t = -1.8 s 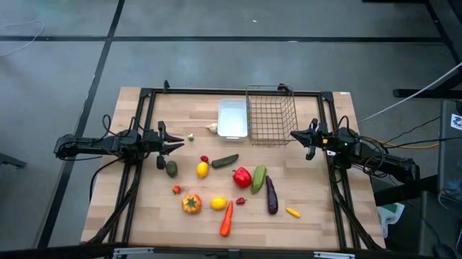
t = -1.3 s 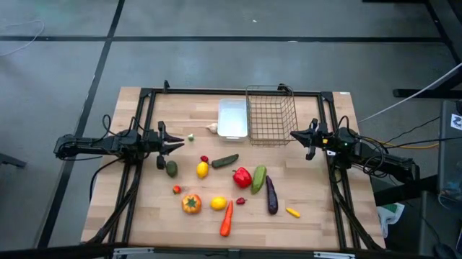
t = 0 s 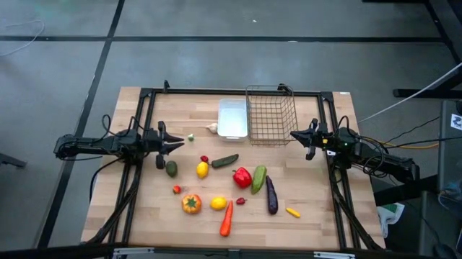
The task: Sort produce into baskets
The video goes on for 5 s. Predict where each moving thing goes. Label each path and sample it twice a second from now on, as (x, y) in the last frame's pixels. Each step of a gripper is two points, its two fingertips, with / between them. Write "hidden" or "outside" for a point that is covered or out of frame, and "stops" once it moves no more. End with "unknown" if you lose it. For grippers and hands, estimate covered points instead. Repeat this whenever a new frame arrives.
robot's left gripper: (184, 141)/(184, 144) (180, 129)/(180, 132) (179, 125)/(179, 130) (170, 115)/(168, 120) (176, 108)/(176, 113) (189, 138)/(192, 138) (171, 172)/(180, 172) (169, 172)/(178, 173) (166, 171)/(176, 173) (163, 170)/(173, 172) (164, 166)/(174, 167)

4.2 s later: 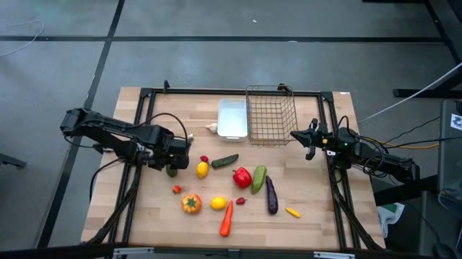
dark green avocado: (172, 169) (172, 169) (172, 169) (172, 169) (176, 169) (184, 169) (192, 168) (204, 152) (219, 124) (223, 121) (224, 125)
yellow lemon: (202, 170) (202, 170) (202, 170) (202, 170) (203, 170) (204, 170) (205, 170) (208, 171) (212, 171) stops
robot's left gripper: (162, 171)/(172, 172) (163, 169)/(173, 171) (164, 166)/(174, 167) (162, 167)/(176, 168) (164, 169)/(178, 170) (169, 168)/(182, 169) (180, 170)/(189, 170) (212, 151)/(218, 150) (221, 116)/(225, 118) (226, 119)/(231, 125) (226, 122)/(231, 128)

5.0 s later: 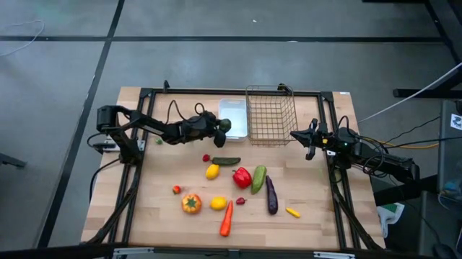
dark green avocado: (224, 125) (232, 129) (236, 132) stops
yellow lemon: (212, 171) (212, 171) (212, 171) (212, 171) hidden hidden hidden hidden hidden hidden (237, 118)
robot's left gripper: (226, 122)/(231, 128) (225, 120)/(232, 128) (231, 116)/(238, 128) (217, 141)/(224, 154) (208, 163)/(217, 175) (209, 166)/(217, 178) (208, 168)/(215, 178) (213, 174)/(217, 181) (230, 170)/(234, 178) (235, 127)/(240, 134) (233, 122)/(238, 129)

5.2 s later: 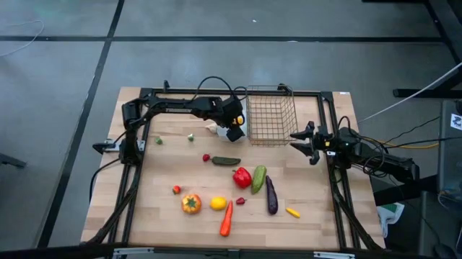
light green gourd: (258, 179) (258, 179) (258, 179) (258, 179) (258, 179) (258, 179) (258, 179) (257, 179) (257, 174) (257, 170) (258, 159)
robot's left gripper: (233, 122)/(237, 130) (233, 116)/(238, 126) (238, 105)/(243, 115) (238, 114)/(241, 125) (224, 126)/(227, 138) (223, 141)/(226, 152) (224, 145)/(227, 156) stops
robot's right gripper: (290, 144)/(290, 136) (298, 145)/(295, 132) (287, 150)/(283, 136) (274, 158)/(267, 144) (268, 173)/(260, 160) (262, 185)/(253, 173) (264, 181)/(255, 171) (264, 180)/(256, 170) (263, 178)/(257, 171) (263, 170)/(258, 162) (272, 157)/(266, 147)

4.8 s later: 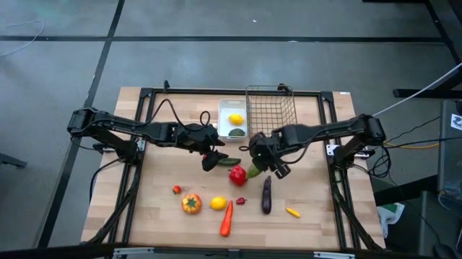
light green gourd: (257, 167) (260, 147) (263, 128) (266, 108) (267, 109) (269, 112) stops
robot's left gripper: (225, 145)/(228, 156) (225, 145)/(228, 156) (225, 145)/(228, 156) (225, 145)/(228, 156) (225, 145)/(228, 156) (225, 145)/(228, 156) (225, 145)/(227, 157) (225, 145)/(227, 157) (219, 147)/(222, 158) (203, 148)/(208, 158) (203, 151)/(209, 160)
robot's right gripper: (266, 164)/(259, 155) (274, 141)/(271, 131) (273, 111)/(273, 103) (272, 113)/(273, 105) (273, 113)/(274, 106) (273, 115)/(275, 103) (274, 109)/(277, 96) (271, 106)/(275, 94) (270, 134)/(269, 118) (272, 160)/(268, 144) (268, 169)/(264, 153)

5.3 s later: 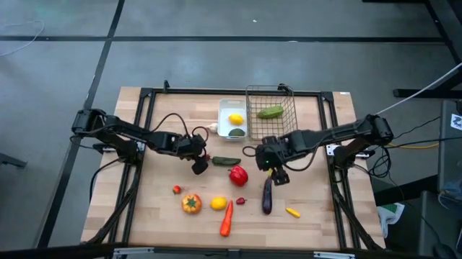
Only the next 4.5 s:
small red radish: (206, 158) (206, 158) (206, 156) (211, 151) (221, 144) (249, 126) (257, 130) (256, 133) (260, 132) (276, 123)
robot's left gripper: (203, 152)/(208, 161) (203, 153)/(208, 162) (205, 152)/(209, 160) (209, 152)/(211, 156) (223, 142)/(224, 146) (249, 125)/(250, 128) (257, 130)/(259, 134) (255, 132)/(257, 136) (254, 130)/(257, 137) (253, 128)/(256, 136)
robot's right gripper: (268, 174)/(264, 158) (263, 179)/(259, 163) (263, 179)/(258, 163) (273, 177)/(269, 161) (274, 175)/(270, 159) (272, 176)/(269, 159) (273, 176)/(269, 159) (273, 176)/(269, 159) (273, 176)/(269, 160) (276, 190)/(266, 175)

